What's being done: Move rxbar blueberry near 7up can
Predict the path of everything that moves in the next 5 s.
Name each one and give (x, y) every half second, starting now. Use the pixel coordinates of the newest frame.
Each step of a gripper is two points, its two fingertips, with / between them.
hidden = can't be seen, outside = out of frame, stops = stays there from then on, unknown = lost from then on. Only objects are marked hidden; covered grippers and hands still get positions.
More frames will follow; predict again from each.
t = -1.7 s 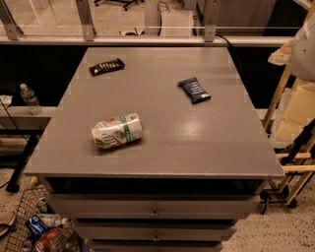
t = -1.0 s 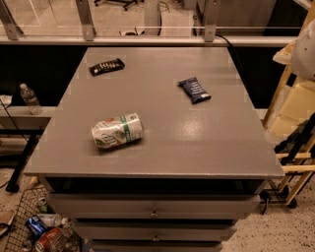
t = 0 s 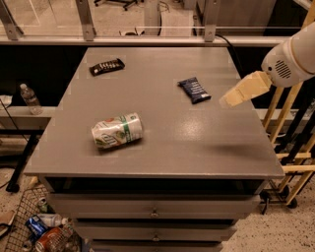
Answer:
robot gripper: (221, 104)/(267, 63) (213, 102)/(257, 65) (197, 101)/(240, 68) (183, 100)/(223, 71) (175, 98)/(212, 74) (175, 98)/(211, 77) (175, 98)/(210, 79) (177, 97)/(208, 82) (183, 94)/(204, 85) (187, 93)/(202, 87) (187, 93)/(201, 87)

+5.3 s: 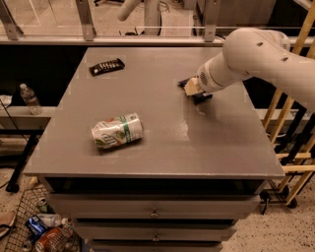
blue rxbar blueberry bar: (195, 90) (190, 81) (184, 71) (178, 67) (171, 70) (152, 71) (136, 73) (134, 75) (125, 83) (111, 92) (99, 98)
robot gripper: (187, 93)/(201, 87) (182, 85)/(196, 77) (176, 76)/(190, 67) (171, 72)/(183, 63) (165, 76)/(177, 66) (149, 78)/(158, 68) (132, 80)/(141, 69) (130, 82)/(139, 71) (121, 90)/(130, 79) (107, 99)/(116, 87) (95, 106)/(104, 94)

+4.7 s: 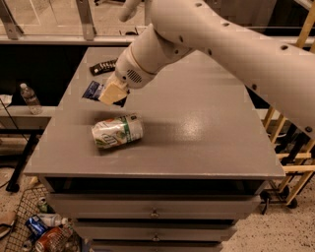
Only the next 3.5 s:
blue rxbar blueberry bar: (106, 94) (95, 101) (92, 104) (91, 106) (91, 112) (93, 119) stops
robot gripper: (101, 101)/(111, 90) (92, 108)/(100, 96) (88, 111)/(97, 99) (88, 112)/(96, 101) (85, 117)/(98, 98) (82, 124)/(101, 92) (81, 130)/(106, 85) (95, 128)/(121, 77)

